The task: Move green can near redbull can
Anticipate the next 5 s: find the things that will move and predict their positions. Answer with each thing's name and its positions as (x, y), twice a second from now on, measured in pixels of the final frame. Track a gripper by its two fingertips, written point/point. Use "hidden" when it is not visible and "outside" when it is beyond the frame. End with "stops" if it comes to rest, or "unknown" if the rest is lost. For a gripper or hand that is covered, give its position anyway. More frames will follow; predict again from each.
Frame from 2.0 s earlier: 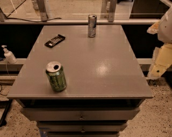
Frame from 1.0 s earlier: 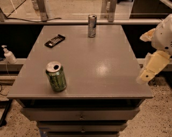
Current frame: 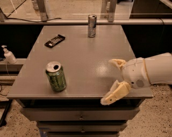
green soda can: (56, 77) (56, 77) (56, 77) (56, 77) (56, 77) (56, 77) (55, 74) (62, 70) (80, 60) (82, 59) (91, 52)
robot gripper: (102, 102)/(109, 62) (94, 101)/(102, 61) (85, 99)/(96, 60) (75, 98)/(88, 59) (60, 96)/(76, 60) (50, 91)/(67, 62) (45, 82)/(56, 68) (54, 78)/(63, 65) (72, 69)/(81, 56) (73, 67)/(82, 55) (83, 60)/(92, 48)

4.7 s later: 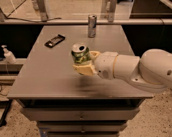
green soda can: (82, 59) (95, 49) (113, 39) (114, 38) (115, 34) (115, 30) (113, 30) (110, 30) (107, 29) (105, 29) (105, 29)
robot gripper: (74, 67)/(83, 55) (87, 56)/(96, 45) (105, 46)/(114, 36) (105, 45)/(115, 35) (107, 40)/(116, 31) (108, 35)/(116, 28) (106, 34)/(114, 28) (103, 33)/(111, 28) (101, 33)/(108, 27) (99, 32)/(107, 27) (98, 33)/(107, 27)

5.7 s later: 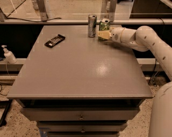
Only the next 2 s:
robot gripper: (98, 34)/(107, 27) (100, 34)/(113, 26) (103, 35)/(118, 24) (109, 34)/(127, 21) (123, 31)/(142, 14)

